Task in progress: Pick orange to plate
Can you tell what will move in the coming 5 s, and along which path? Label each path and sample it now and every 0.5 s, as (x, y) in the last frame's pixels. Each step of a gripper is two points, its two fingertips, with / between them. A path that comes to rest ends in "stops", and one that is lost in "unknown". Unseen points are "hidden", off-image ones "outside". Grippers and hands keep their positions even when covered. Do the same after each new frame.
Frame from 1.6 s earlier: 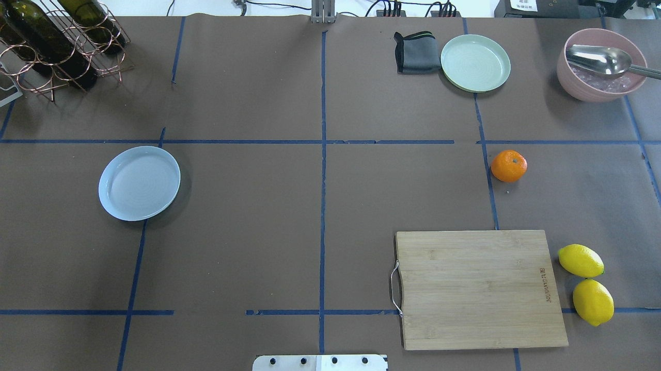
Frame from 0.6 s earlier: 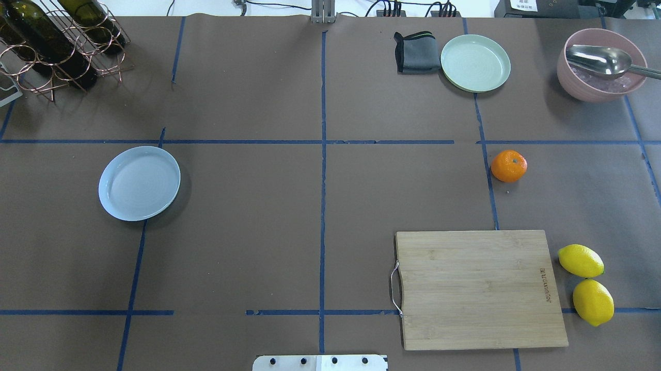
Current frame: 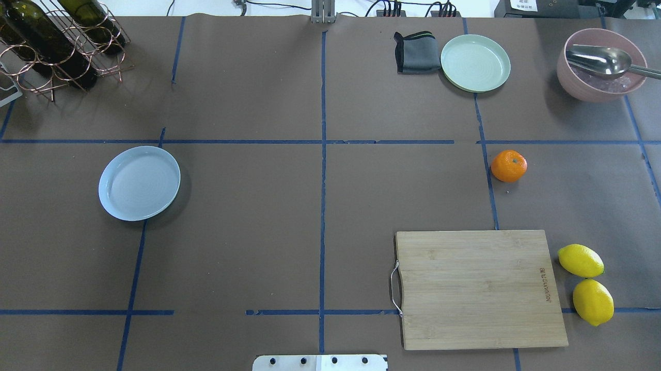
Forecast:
light blue plate: (139, 183) (139, 183) (139, 183) (139, 183) (139, 183) (144, 183) (169, 174) (227, 149) (291, 146) (314, 168) (321, 178)
robot's left gripper: outside outside (44, 148)/(77, 153) (78, 172)/(104, 173) (94, 180)/(114, 181) (108, 178)/(118, 179) (127, 171)/(128, 171) (189, 137)/(189, 137) (261, 133)/(262, 133) (279, 156)/(280, 157) (287, 169)/(288, 169)

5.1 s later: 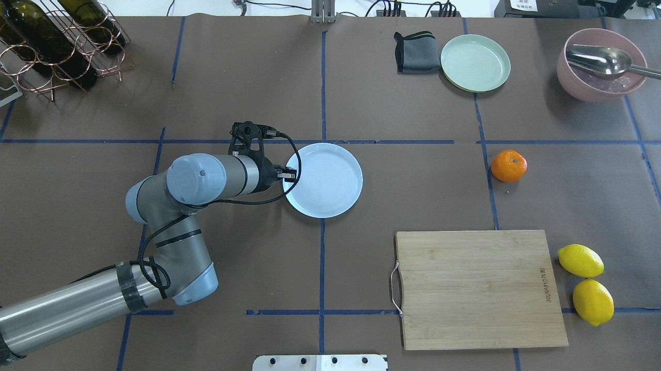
orange: (508, 166) (508, 166) (508, 166) (508, 166) (508, 166) (508, 166) (508, 166) (508, 166) (508, 166) (498, 166) (430, 165)
robot's left gripper: (289, 171)/(290, 171) (279, 163)/(297, 166) (197, 119)/(230, 134) (30, 82)/(65, 104) outside outside stops
robot's right gripper: outside outside outside (642, 128)/outside (625, 131)/outside (572, 144)/(610, 129) (507, 154)/(542, 143) (490, 157)/(524, 146) (490, 166)/(523, 156) (489, 169)/(517, 159) (434, 159)/(463, 153)

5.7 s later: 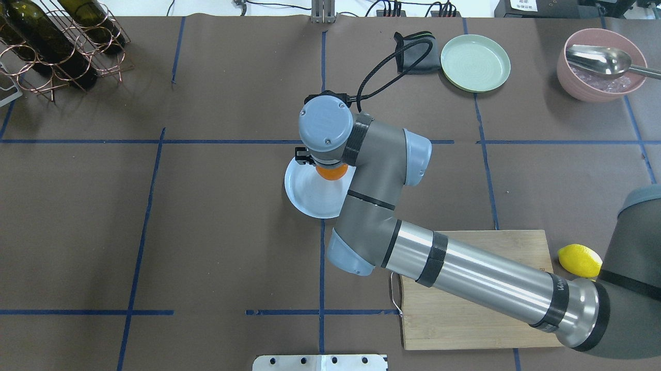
robot's right gripper: (319, 162)/(349, 160) (314, 175)/(343, 173) (307, 171)/(344, 169) (345, 136)/(384, 132) (496, 113)/(535, 100) (638, 119)/outside outside outside outside stops

